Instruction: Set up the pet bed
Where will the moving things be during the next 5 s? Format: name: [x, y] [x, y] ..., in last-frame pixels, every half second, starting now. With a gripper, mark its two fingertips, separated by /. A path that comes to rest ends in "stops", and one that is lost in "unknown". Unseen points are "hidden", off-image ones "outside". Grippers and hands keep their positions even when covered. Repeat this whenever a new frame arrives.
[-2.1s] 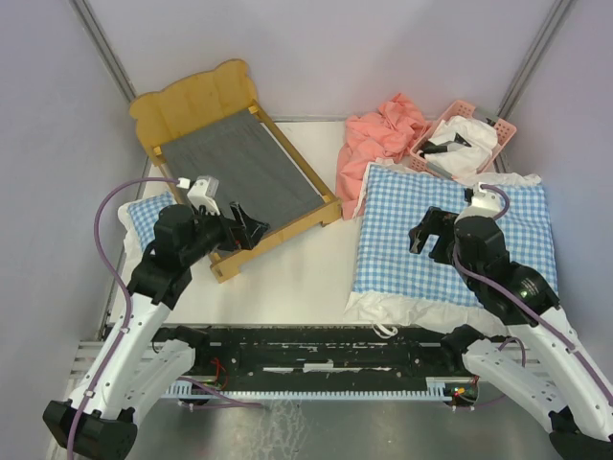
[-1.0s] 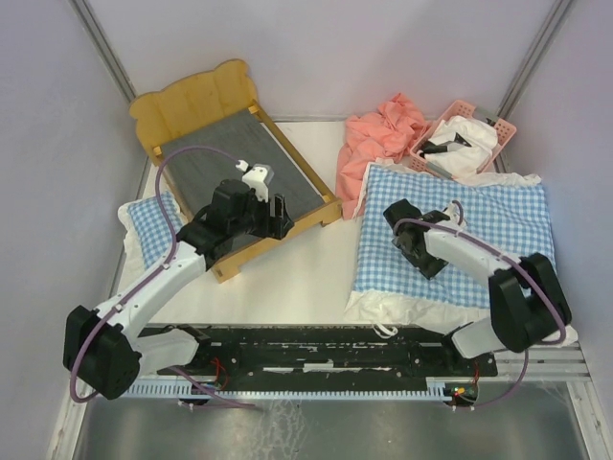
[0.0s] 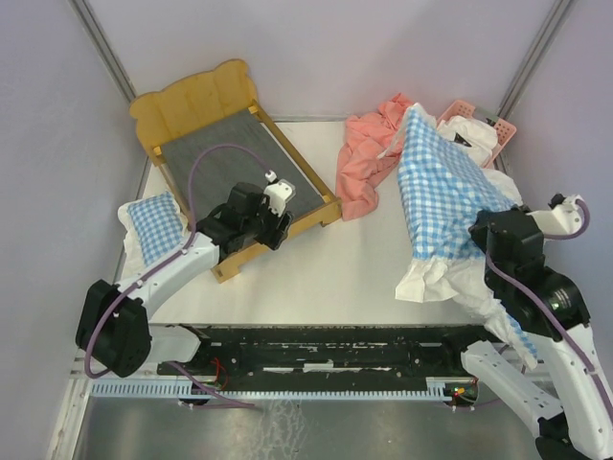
wooden pet bed frame: [233, 169] [245, 174] [279, 185] [299, 190] [299, 190] [301, 191] [308, 195] [323, 204] [340, 210] [347, 212] [349, 212]
large blue gingham mattress: [464, 230] [482, 227] [488, 228] [489, 230] [488, 235] [484, 237] [472, 241] [455, 233] [432, 215] [393, 212] [374, 213]
pink cloth: [376, 149] [378, 147] [384, 138] [388, 132] stops
robot's left gripper: [270, 223]/[286, 235] [296, 237]/[297, 238] [364, 231]/[365, 232] [360, 197]/[378, 206] [242, 128]/[272, 131] [189, 134]/[218, 131] [208, 144]/[219, 143] [221, 166]/[229, 165] [246, 181]/[251, 180] [249, 188]/[254, 187] [240, 198]/[253, 196]
robot's right gripper: [483, 212]/[483, 212] [505, 207]/[505, 207] [522, 209]/[522, 209] [523, 213]/[523, 213] [516, 216]/[516, 216] [511, 218]/[511, 218] [491, 213]/[491, 213] [462, 198]/[462, 198] [425, 170]/[425, 170] [344, 179]/[344, 179] [323, 184]/[323, 184]

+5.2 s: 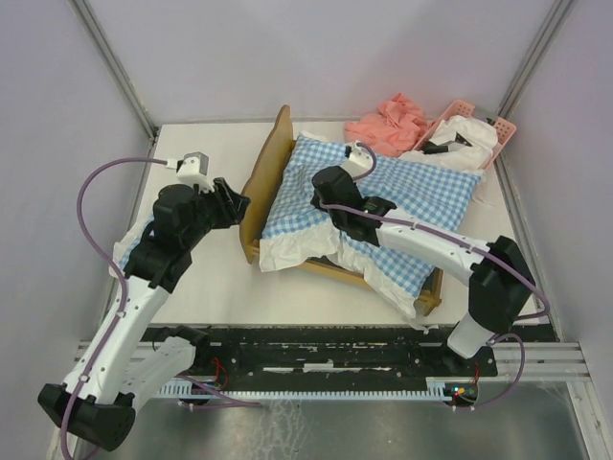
robot's left gripper: [235, 200]/[249, 199] [254, 218]/[265, 223] [277, 233]/[290, 242] [279, 242]/[295, 253] [273, 245]/[289, 253] [272, 244]/[272, 244] [272, 234]/[272, 234] [264, 233]/[282, 238] [266, 243]/[286, 249] [225, 233]/[247, 233] [211, 238]/[232, 237]
robot's right gripper: [318, 190]/[318, 190] [309, 201]/[338, 206] [394, 237]/[423, 254] [411, 267]/[437, 287] [421, 265]/[421, 265] [441, 257]/[441, 257] [446, 254]/[446, 254] [429, 239]/[459, 246] [367, 241]/[384, 231] [320, 282]/[323, 259] [291, 284]/[286, 262]

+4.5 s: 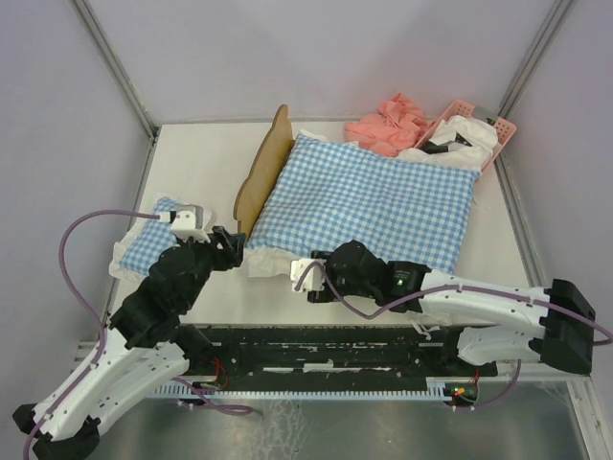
large blue gingham mattress: [367, 219] [367, 219] [367, 219] [370, 218] [377, 217] stops
robot's left gripper: [223, 233]/[244, 233] [210, 239]/[231, 237] [199, 239]/[219, 236] [203, 239]/[221, 236] [252, 234]/[267, 238] [273, 228]/[285, 232] [286, 219]/[297, 222] [290, 222]/[290, 222] [270, 238]/[270, 238] [264, 240]/[264, 240] [280, 227]/[280, 227]
robot's right gripper: [316, 285]/[318, 262] [288, 283]/[282, 262] [260, 287]/[253, 266] [265, 238]/[265, 238] [296, 201]/[296, 201] [317, 185]/[317, 185] [323, 184]/[323, 184] [322, 184]/[322, 184] [314, 190]/[314, 190] [306, 193]/[306, 193] [316, 184]/[316, 184]

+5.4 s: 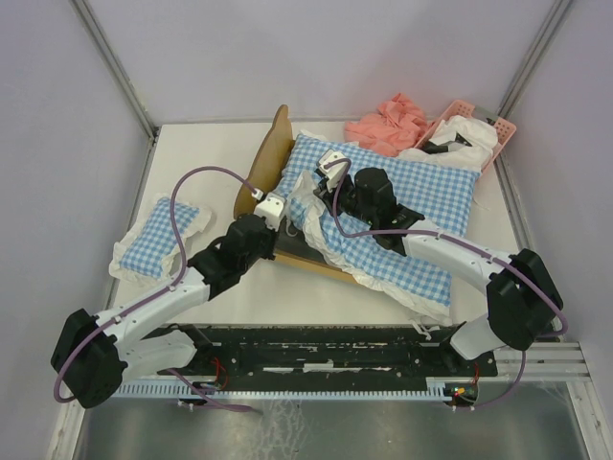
robot's left gripper: [275, 233]/[275, 233] [270, 240]/[270, 240] [272, 235]/[277, 236] [283, 237]/[291, 238] [274, 233]/[284, 235] [278, 232]/[288, 233] [278, 232]/[284, 233] [281, 233]/[281, 233] [280, 245]/[280, 245] [279, 248]/[279, 248] [270, 261]/[270, 261]
robot's right gripper: [316, 190]/[316, 190] [310, 196]/[310, 196] [307, 201]/[307, 201] [306, 200]/[306, 200] [306, 200]/[306, 200] [306, 200]/[306, 200] [305, 201]/[305, 201] [305, 201]/[305, 201] [305, 203]/[305, 203] [304, 201]/[304, 201] [299, 211]/[299, 211]

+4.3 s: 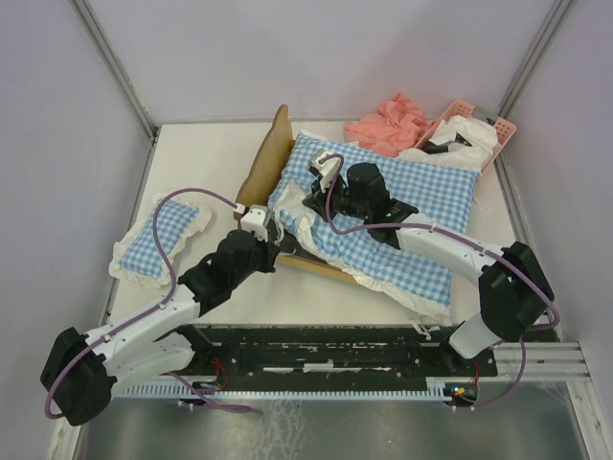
wooden pet bed frame: [348, 212] [348, 212] [348, 212] [348, 212] [348, 212] [348, 212] [345, 210] [330, 202] [325, 199] stops
large blue gingham mattress: [378, 218] [376, 218] [373, 219] [370, 219] [368, 219] [368, 219] [363, 218] [348, 209] stops
robot's left gripper: [279, 248]/[279, 248] [273, 257]/[273, 257] [265, 269]/[265, 269] [255, 268]/[255, 268] [252, 265]/[252, 265] [253, 265]/[253, 265] [253, 264]/[253, 264] [256, 265]/[256, 265] [253, 256]/[253, 256] [248, 255]/[248, 255] [245, 250]/[245, 250]
robot's right gripper: [304, 201]/[304, 201] [302, 205]/[302, 205] [294, 226]/[295, 225] [294, 240]/[302, 224] [322, 227]/[346, 216] [424, 195]/[459, 205] [424, 219]/[451, 234] [400, 200]/[423, 210] [417, 183]/[444, 191] [356, 221]/[378, 211] [297, 272]/[312, 250]

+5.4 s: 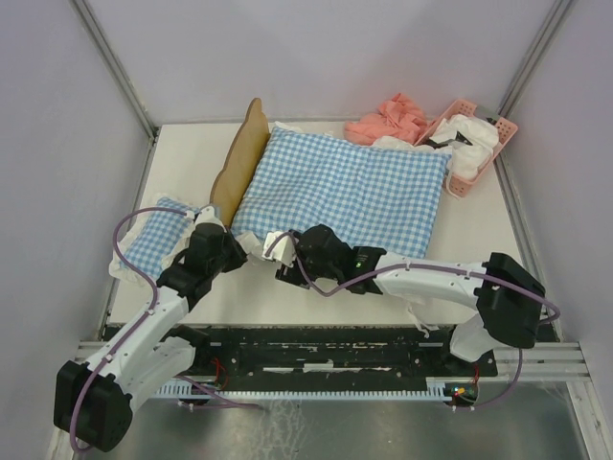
wooden pet bed frame: [325, 198] [325, 198] [328, 199] [335, 194] [340, 189] stops
large blue gingham mattress: [345, 206] [345, 206] [347, 207] [357, 202] [364, 198] stops
robot's left gripper: [245, 250]/[245, 250] [245, 254]/[245, 254] [241, 257]/[244, 255] [241, 255]/[250, 252] [245, 251]/[253, 249] [265, 235]/[275, 235] [267, 216]/[281, 219] [250, 215]/[266, 217] [250, 210]/[266, 211] [255, 223]/[255, 223] [242, 225]/[248, 224]
robot's right gripper: [288, 272]/[295, 249] [295, 262]/[299, 249] [302, 252]/[302, 252] [301, 232]/[301, 232] [302, 220]/[302, 220] stops

